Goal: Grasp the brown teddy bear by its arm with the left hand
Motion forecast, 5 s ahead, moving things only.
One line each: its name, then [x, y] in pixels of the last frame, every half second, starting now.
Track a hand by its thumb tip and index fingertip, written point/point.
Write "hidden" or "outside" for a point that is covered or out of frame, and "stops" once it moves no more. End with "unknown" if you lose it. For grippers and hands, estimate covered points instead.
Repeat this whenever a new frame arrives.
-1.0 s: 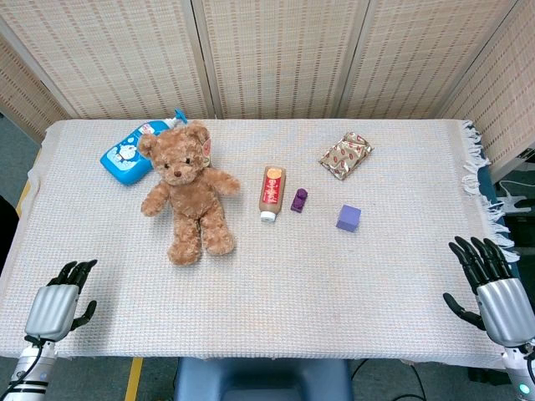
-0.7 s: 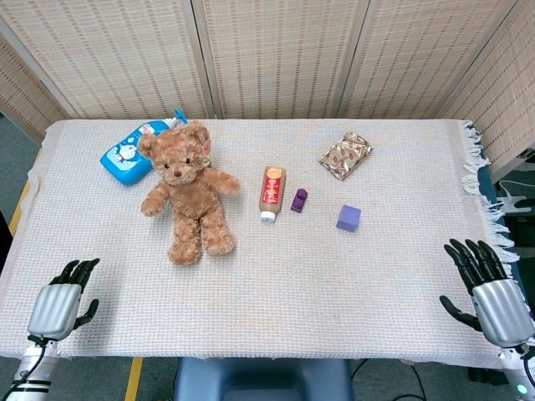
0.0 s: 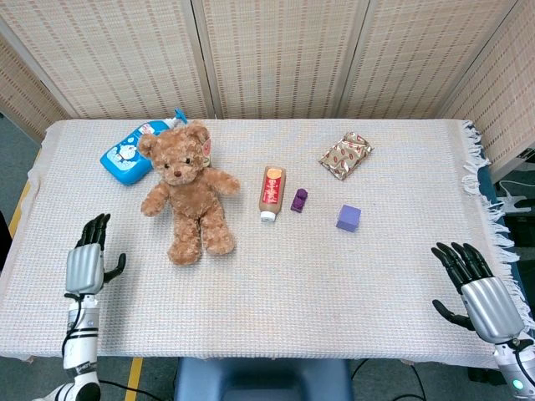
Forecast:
brown teddy bear: [190, 191] [190, 191] [190, 191] [192, 192] [193, 192] [191, 191] [195, 192] stops
left hand: [123, 254]/[110, 215] [147, 232]/[130, 195] [159, 221]/[141, 197] [164, 220]/[150, 197] [168, 222]/[155, 196] [173, 226]/[154, 195] [169, 218]/[155, 194] [167, 216]/[157, 192] [172, 216]/[164, 197] [176, 221]/[169, 204] [177, 223]/[171, 207]

